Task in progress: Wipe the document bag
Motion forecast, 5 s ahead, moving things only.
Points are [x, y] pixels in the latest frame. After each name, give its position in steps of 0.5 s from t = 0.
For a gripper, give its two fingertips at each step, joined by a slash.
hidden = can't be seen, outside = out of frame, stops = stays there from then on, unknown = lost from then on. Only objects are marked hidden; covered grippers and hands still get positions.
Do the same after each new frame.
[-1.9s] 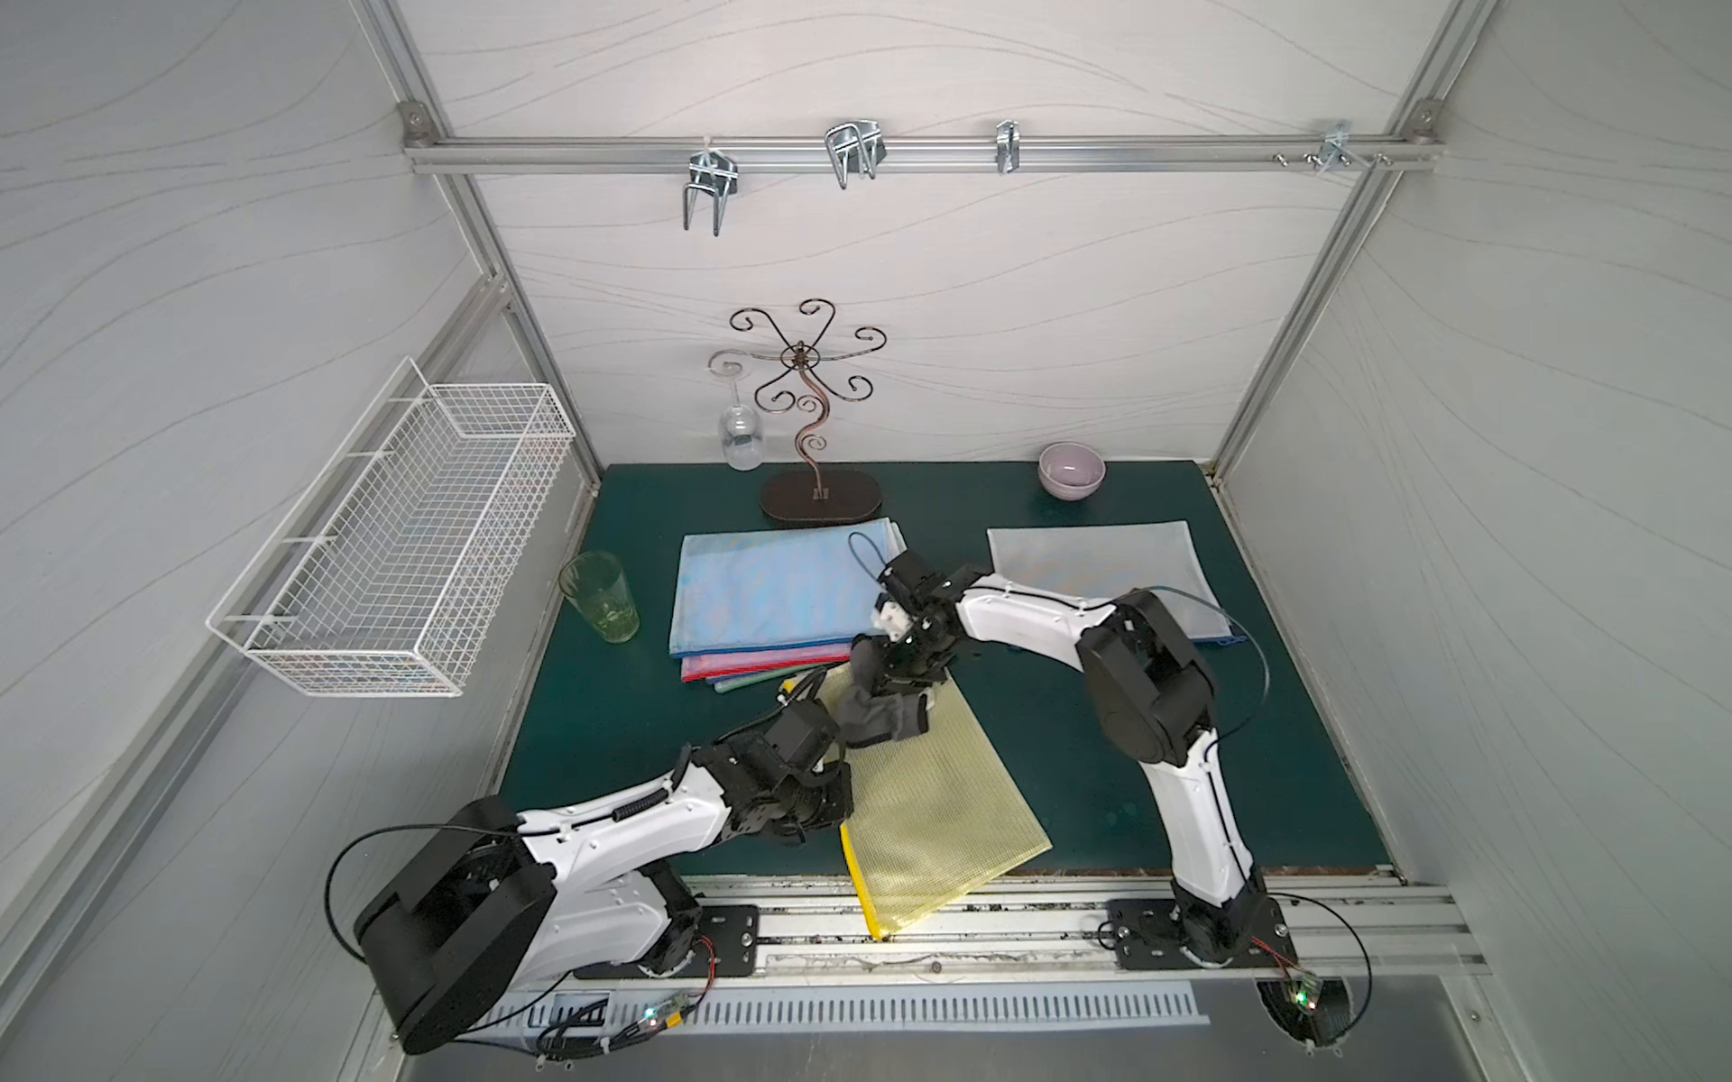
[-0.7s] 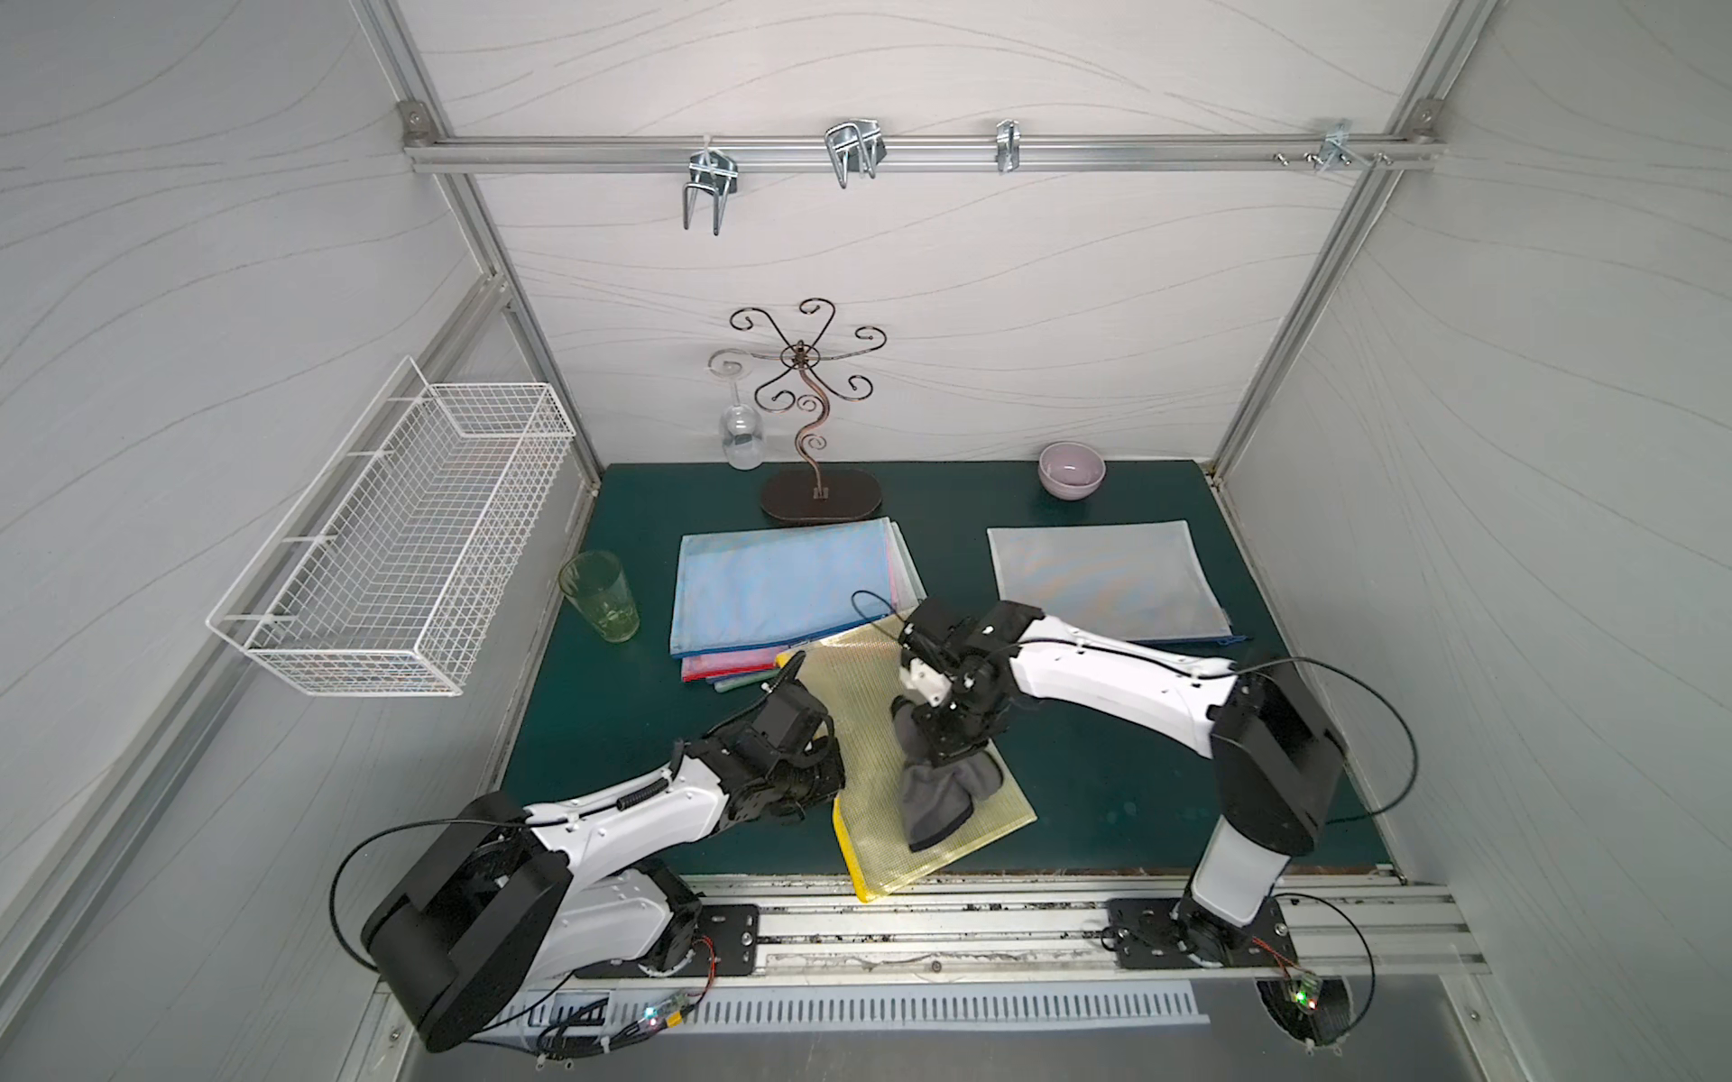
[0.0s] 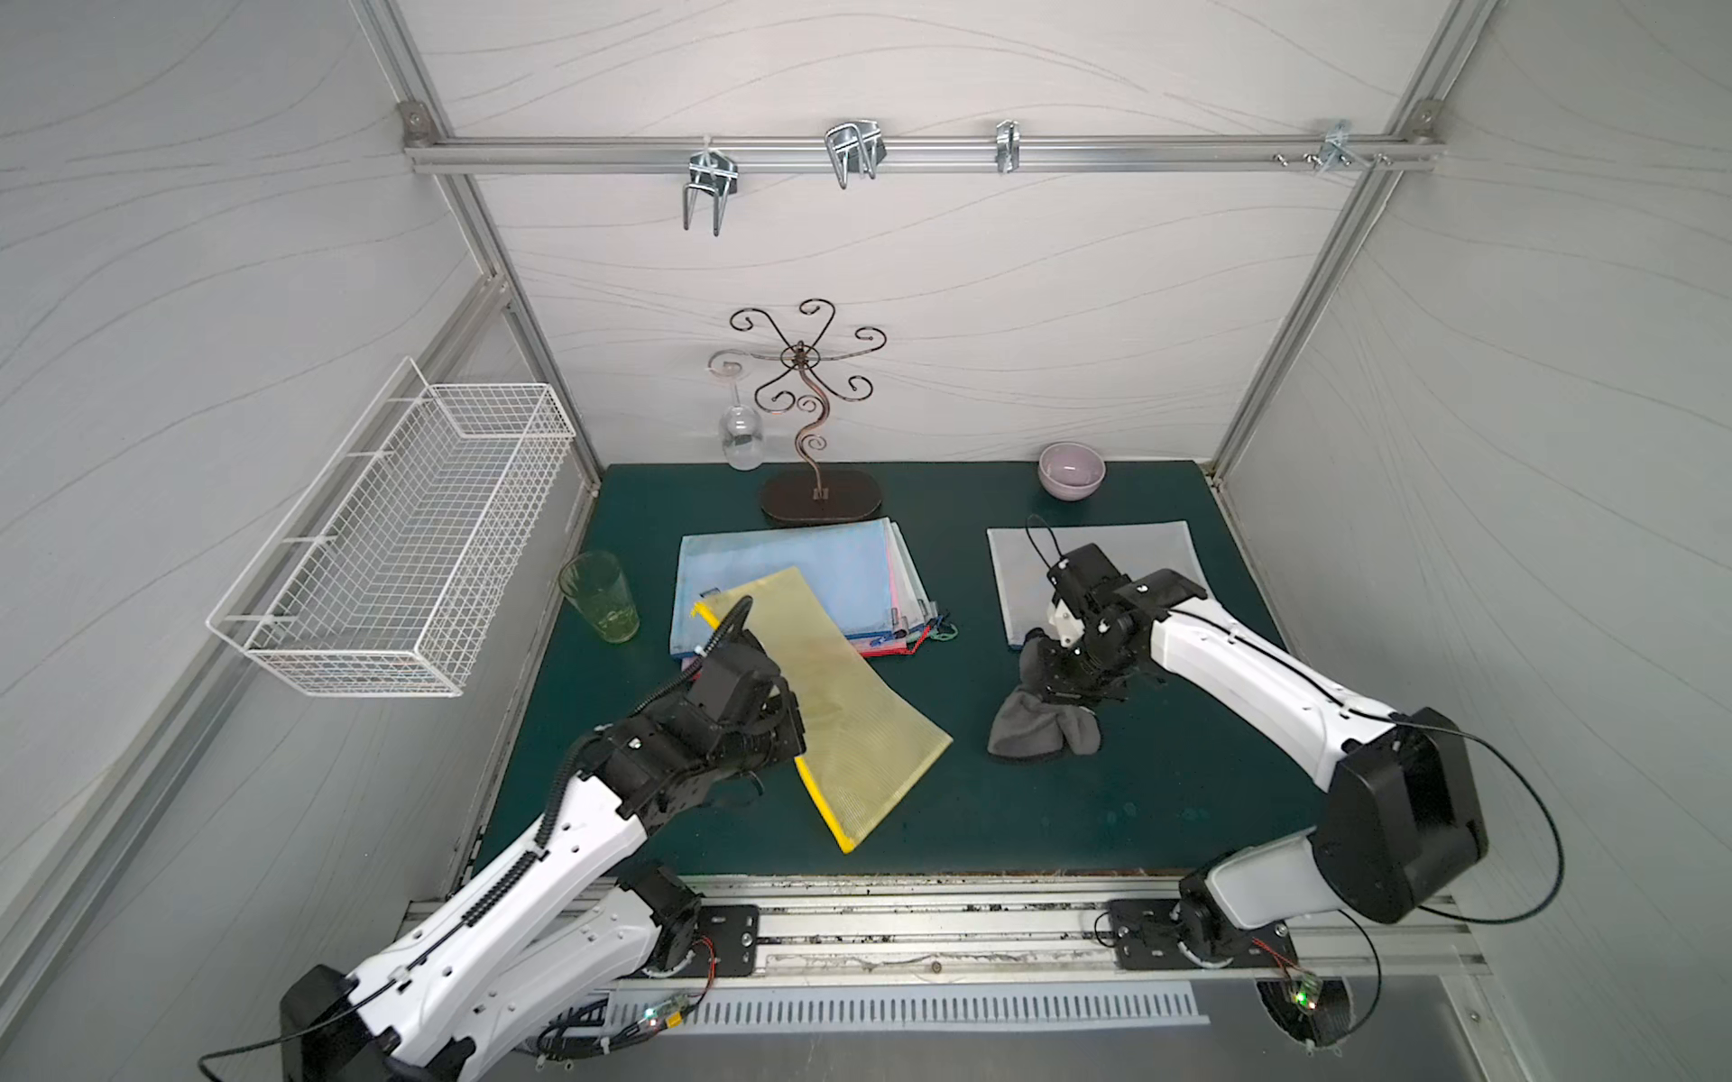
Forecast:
yellow mesh document bag: [823, 703] [869, 690] [911, 686] [935, 724] [946, 745] stops
gray wiping cloth: [1042, 706] [1067, 695] [1094, 686] [1128, 680] [1108, 680] [1010, 690] [878, 718] [938, 721] [1007, 755] [942, 778] [1082, 772]
robot's left gripper: [800, 726]/[800, 726] [743, 635]/[743, 635] [952, 749]/[952, 749] [969, 794]/[976, 802] [941, 775]/[968, 802] [880, 760]/[894, 763] [829, 780]/[829, 780] [843, 768]/[844, 768] stops
robot's right gripper: [1047, 701]/[1053, 702] [1024, 704]/[1029, 705] [1093, 674]/[1099, 676] [1118, 678]/[1124, 681] [1160, 670]/[1167, 672] [1053, 666]/[1059, 667] [853, 703]/[858, 703] [931, 705]/[936, 705] [1024, 741]/[1029, 740] [924, 784]/[930, 784] [1089, 769]/[1095, 771]

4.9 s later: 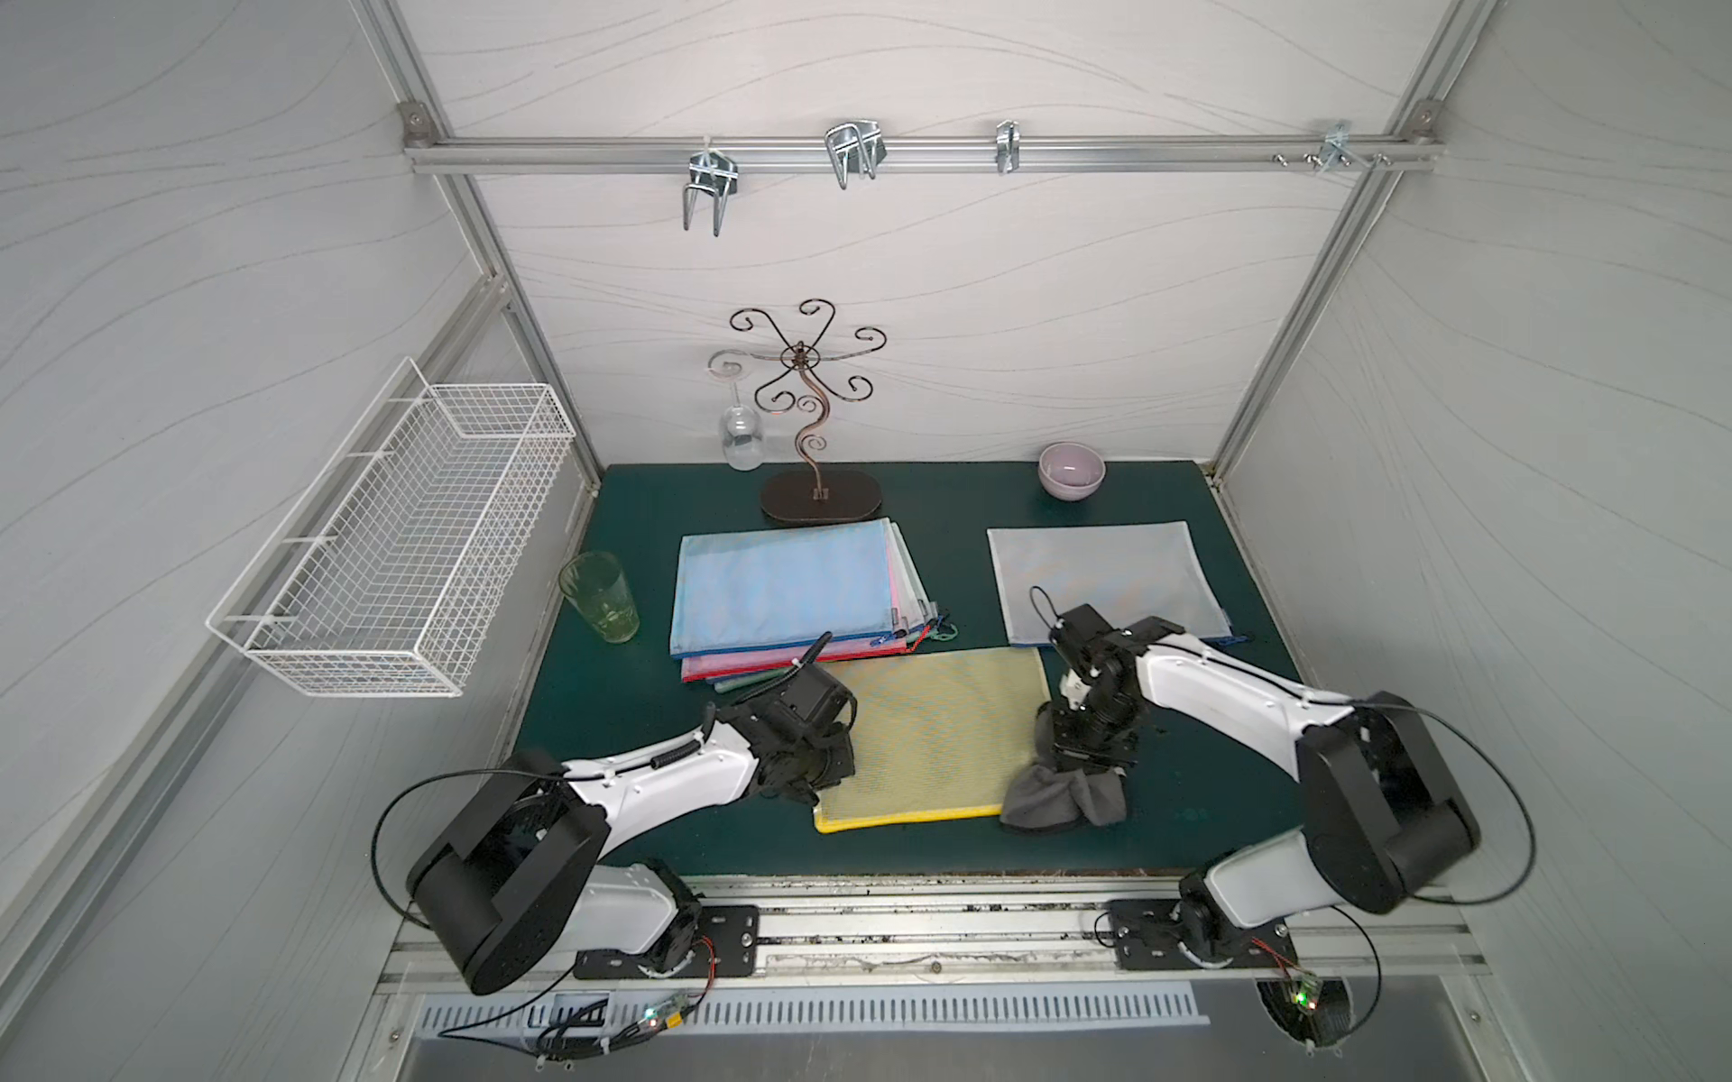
gray wiping cloth: [1064, 774] [1156, 766] [1146, 771] [1142, 772] [1145, 768] [1159, 751] [1161, 756] [1165, 760] [1161, 762] [1150, 764] [1145, 766]
robot's left gripper: [838, 767]/[838, 767] [818, 767]/[818, 767] [830, 730]/[832, 729] [972, 699]/[988, 701] [1090, 725]/[1106, 729] [1074, 748]/[1090, 749] [1055, 756]/[1070, 758] [1117, 725]/[1132, 728] [1098, 745]/[1112, 745] [1040, 695]/[1062, 693] [960, 738]/[968, 737]
robot's right gripper: [1058, 772]/[1064, 774] [1161, 745]/[1176, 758] [1135, 720]/[1199, 772] [1118, 735]/[1181, 785] [1120, 730]/[1181, 781] [1144, 705]/[1202, 762] [1150, 726]/[1205, 781] [1141, 745]/[1195, 798] [1160, 688]/[1218, 747] [1125, 701]/[1153, 727] [1021, 743]/[1039, 753]

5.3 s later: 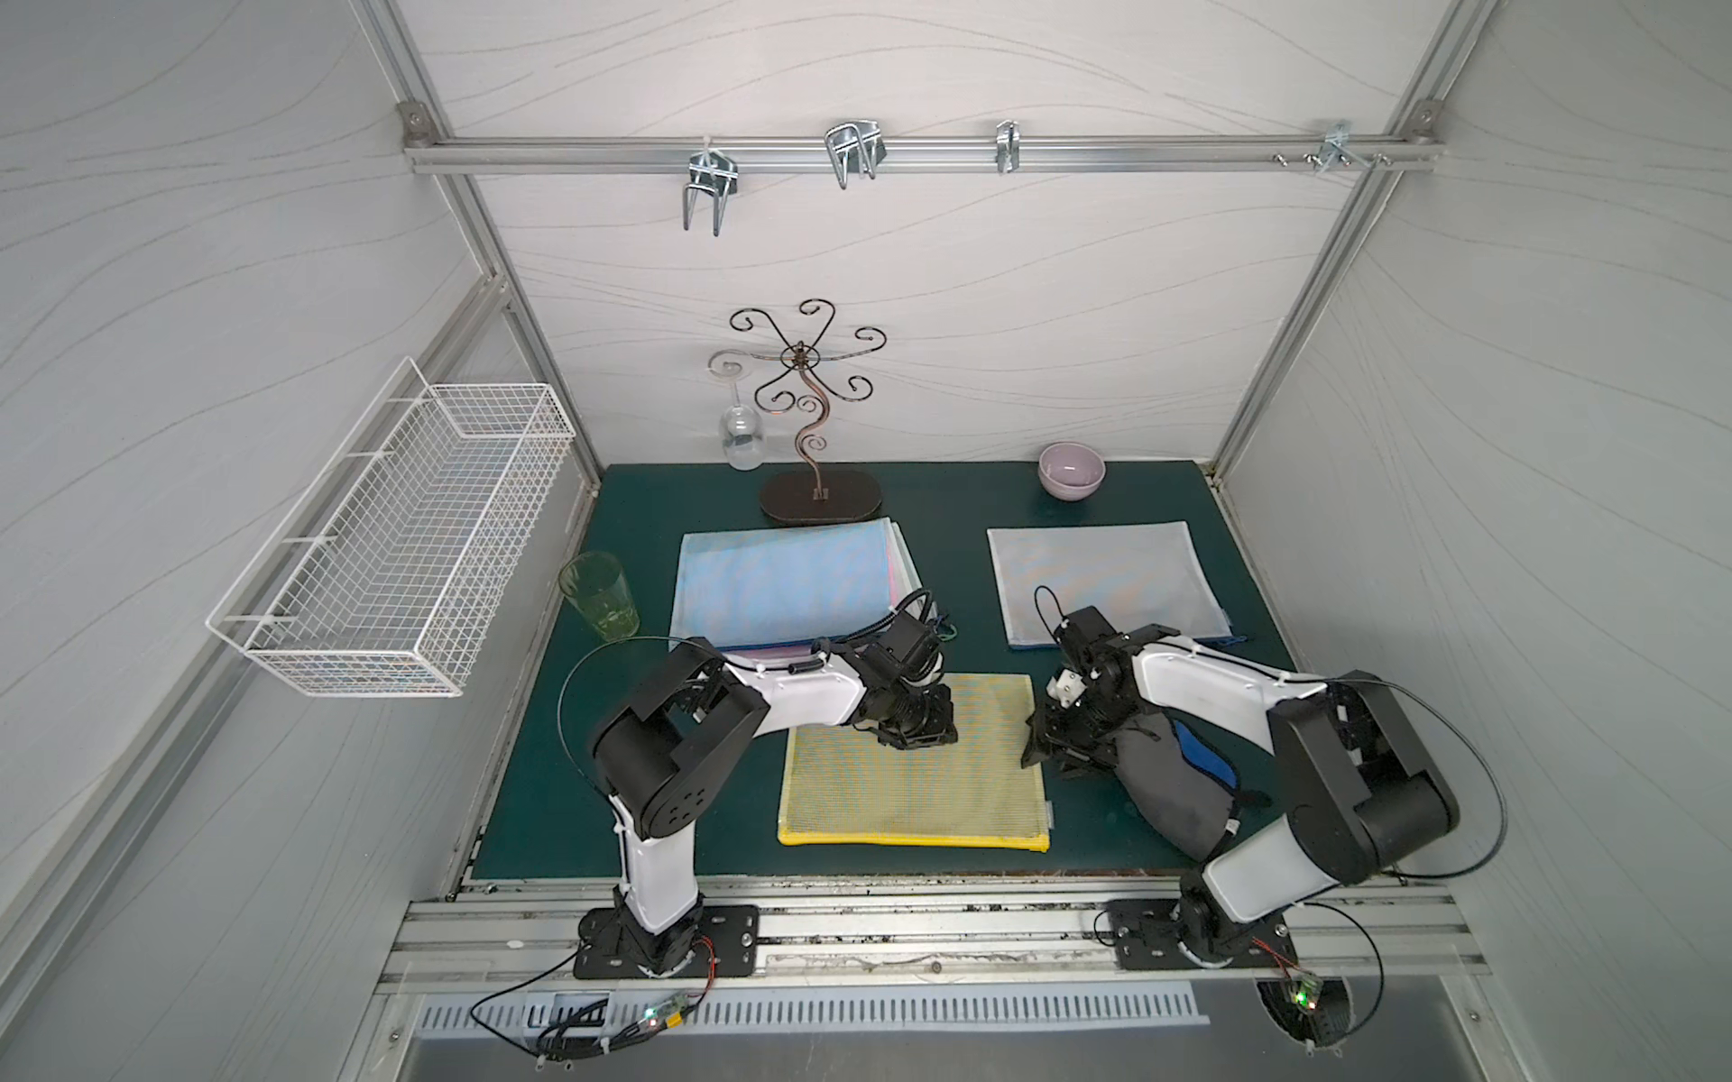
yellow mesh document bag: [915, 760] [913, 758] [918, 736] [987, 639] [1038, 600] [1080, 579] stops
robot's left gripper: [948, 739]/[957, 738] [946, 739]/[955, 737] [937, 740]/[948, 738] [895, 671]/[914, 667] [857, 677]/[876, 672] [836, 674]/[855, 668] [837, 676]/[856, 671] [836, 676]/[856, 669] [779, 666]/[804, 646] [782, 648]/[797, 621] [782, 647]/[793, 619]
robot's right gripper: [1022, 764]/[1052, 777] [1001, 777]/[1028, 792] [996, 756]/[998, 756] [1053, 633]/[1055, 634] [1121, 586]/[1122, 586] [1149, 577]/[1150, 577] [1162, 574]/[1166, 573] [1144, 576]/[1206, 566] [1010, 563]/[1071, 560] [958, 614]/[1017, 608] [960, 616]/[1018, 611]

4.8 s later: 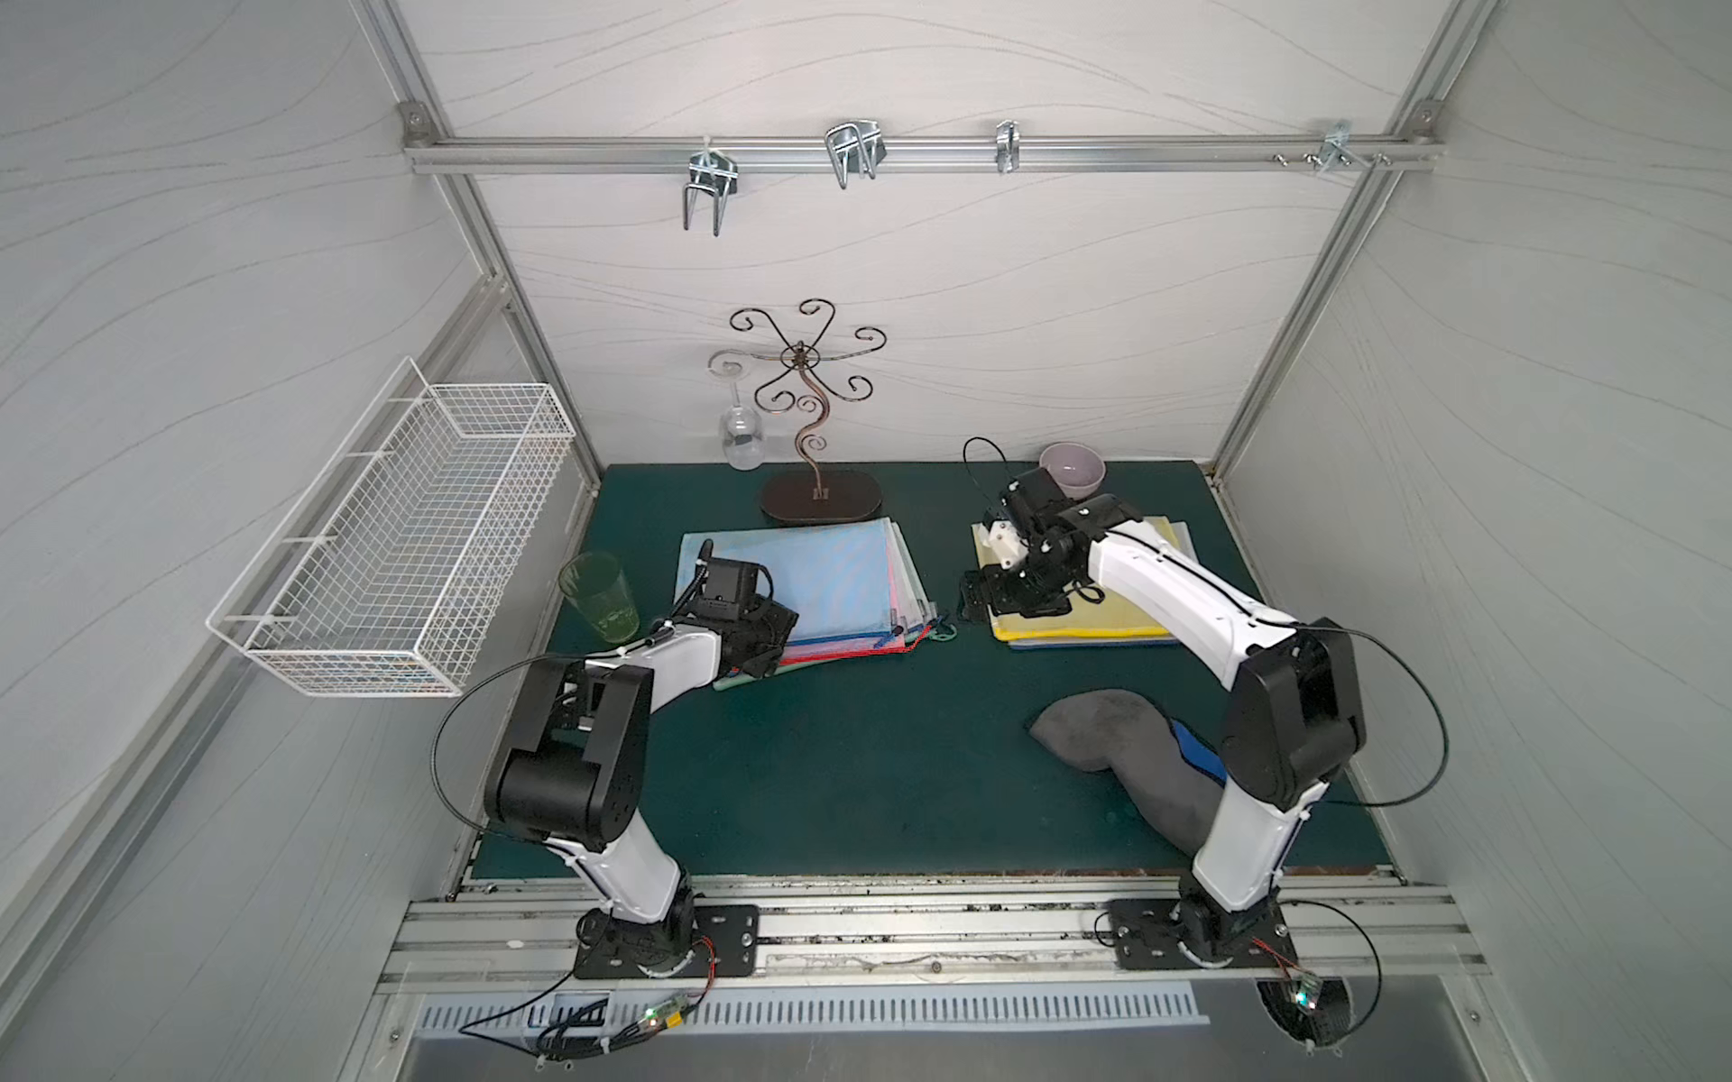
blue mesh document bag: [782, 587] [785, 584] [790, 576] [796, 587] [867, 688] [911, 752] [914, 759] [919, 780] [918, 784] [917, 776] [912, 763]
gray wiping cloth: [1145, 766] [1145, 766] [1145, 766] [1145, 766] [1145, 766] [1116, 747] [1043, 702] [901, 714] [957, 685] [943, 769] [951, 800]
robot's left gripper: [783, 646]/[795, 618] [782, 651]/[792, 623] [790, 630]/[797, 616] [792, 623]/[792, 623] [844, 717]/[844, 717] [853, 785]/[853, 785] [858, 789]/[858, 789] [852, 819]/[852, 819] [847, 820]/[847, 820] [849, 804]/[849, 804] [844, 790]/[844, 790]
robot's right gripper: [960, 617]/[1018, 611] [959, 616]/[1018, 610] [960, 616]/[1018, 611] [962, 620]/[1021, 614] [1041, 694]/[1112, 703] [1089, 750]/[1156, 774] [1073, 716]/[1076, 717] [868, 711]/[871, 711] [936, 681]/[939, 681] [913, 790]/[916, 790] [1009, 764]/[1013, 763]

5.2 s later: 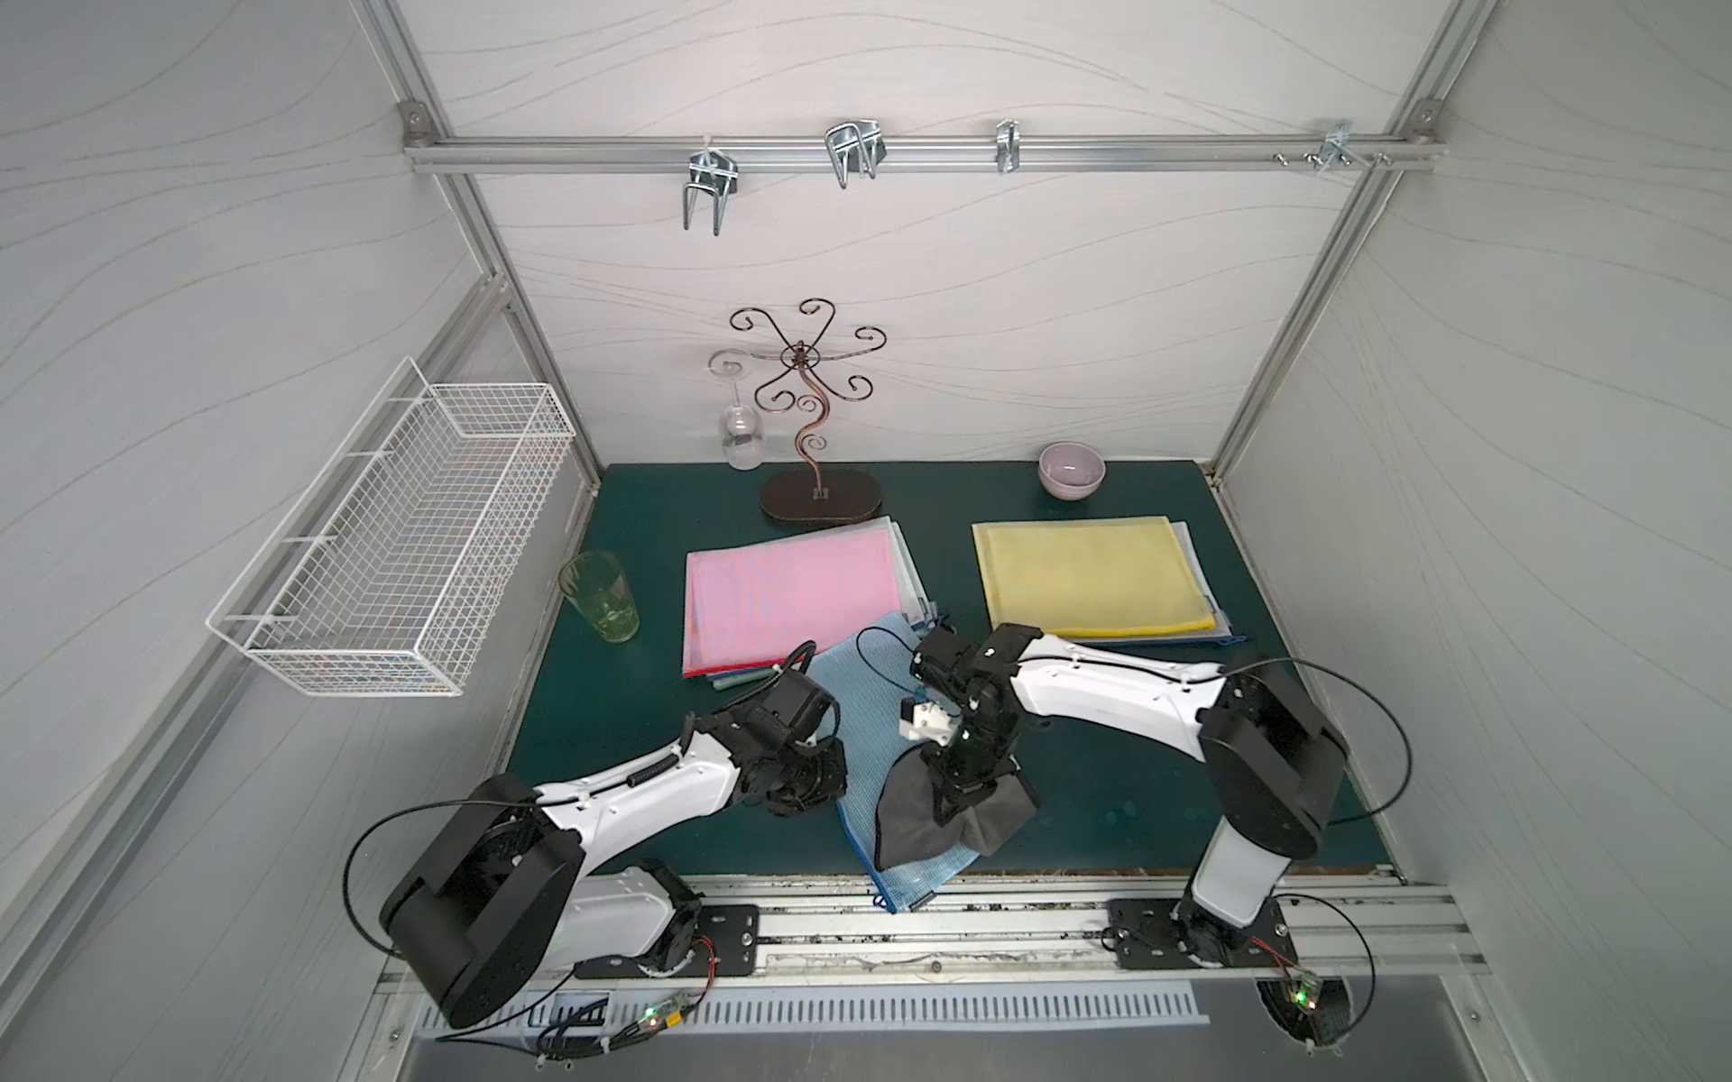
blue mesh document bag: [907, 757] [856, 725] [757, 663] [825, 700] [907, 756] stops
gray wiping cloth: [950, 809] [1016, 743] [1039, 728] [1051, 731] [1072, 715] [1075, 680] [970, 694] [875, 726] [924, 717] [966, 705] [926, 717]
robot's left gripper: [844, 790]/[844, 790] [831, 770]/[831, 770] [728, 677]/[728, 677] [847, 705]/[847, 705] [938, 810]/[939, 810] [943, 807]/[961, 832] [845, 797]/[845, 797] [817, 814]/[817, 814] stops
robot's right gripper: [942, 817]/[945, 816] [1043, 748]/[1047, 749] [1028, 726]/[1032, 727] [1040, 730]/[1044, 732] [1064, 716]/[1068, 718] [1105, 680]/[1110, 682] [941, 704]/[945, 704] [836, 753]/[839, 753] [898, 735]/[902, 735] [940, 734]/[944, 733] [944, 790]/[948, 790]

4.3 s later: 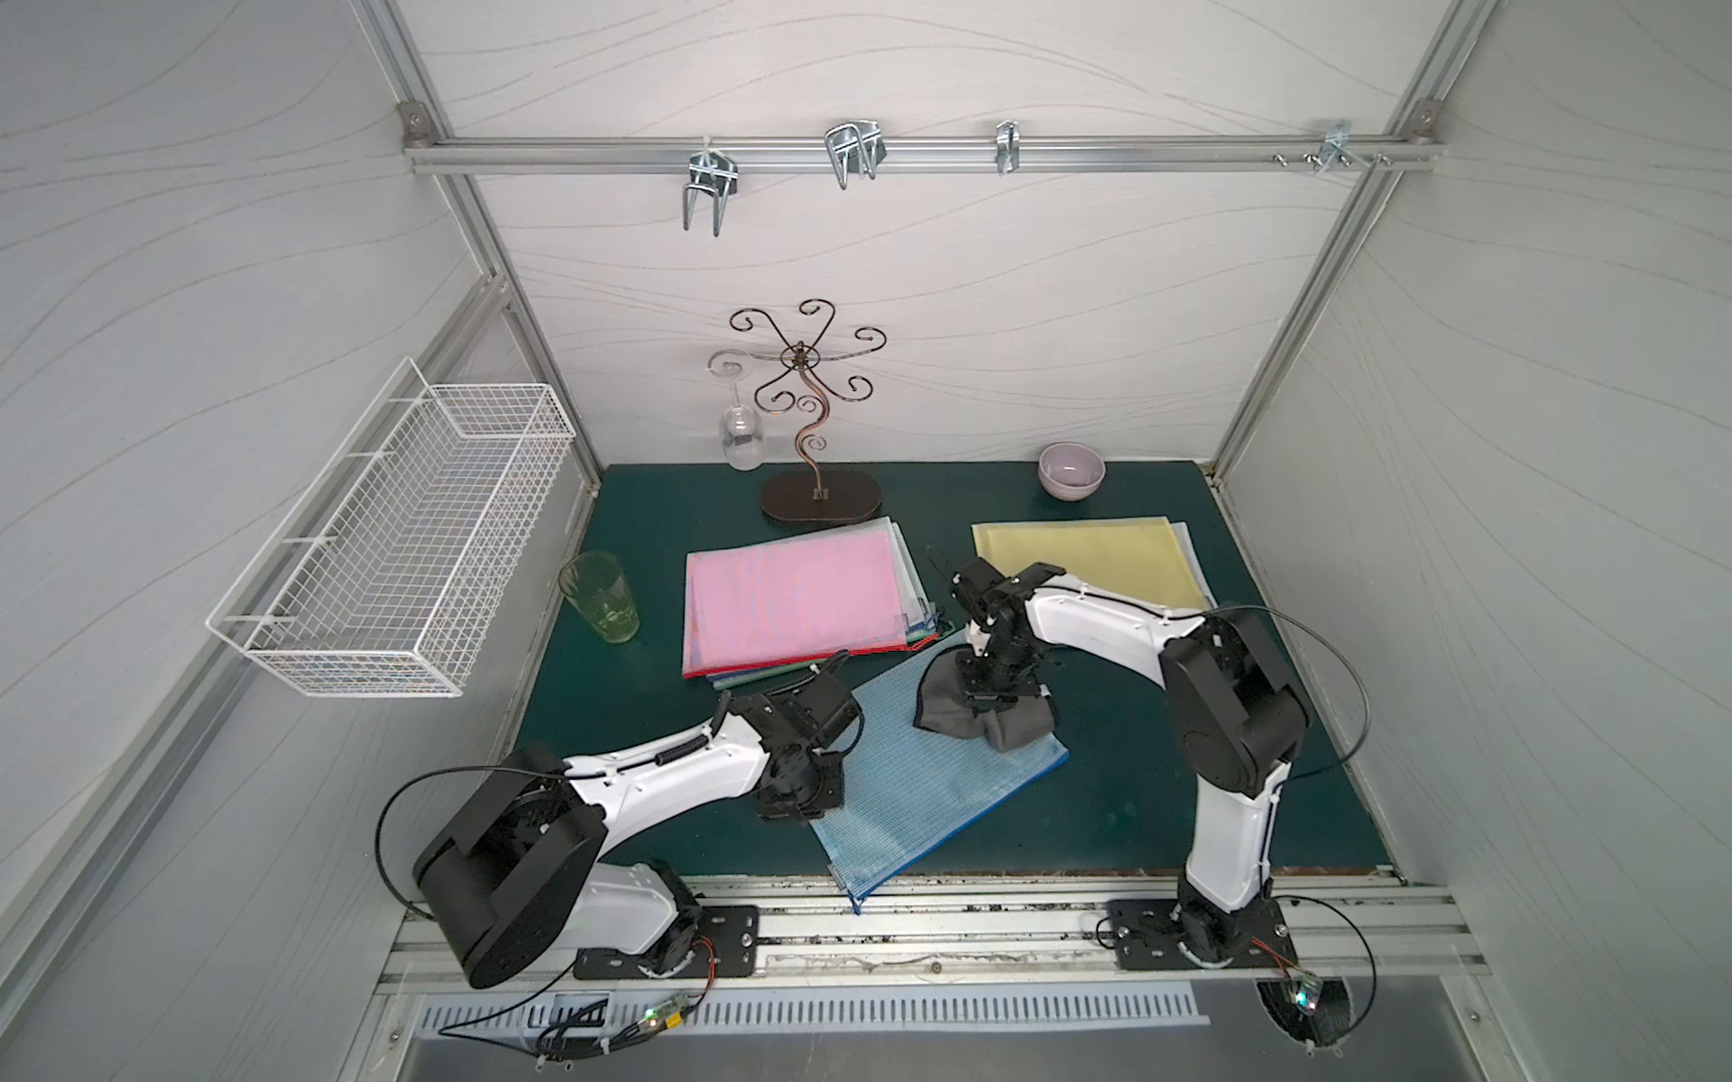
gray wiping cloth: [982, 701] [942, 712] [901, 724] [874, 741] [898, 783] [956, 802] [1119, 744] [1143, 756] [1138, 758] [1140, 752] [1148, 745]
robot's left gripper: [818, 809]/[818, 809] [818, 808]/[818, 808] [818, 807]/[818, 807] [813, 805]/[813, 805] [812, 804]/[812, 804] [812, 804]/[812, 804] [805, 801]/[805, 801] [810, 763]/[817, 763] [918, 707]/[931, 709] [1050, 720]/[1062, 724] [1070, 739]/[1082, 742]
robot's right gripper: [973, 715]/[977, 715] [902, 812]/[905, 812] [997, 732]/[1000, 731] [877, 743]/[880, 743] [969, 724]/[972, 724] [948, 812]/[951, 812] [1128, 746]/[1132, 748] [1110, 718]/[1169, 767] stops

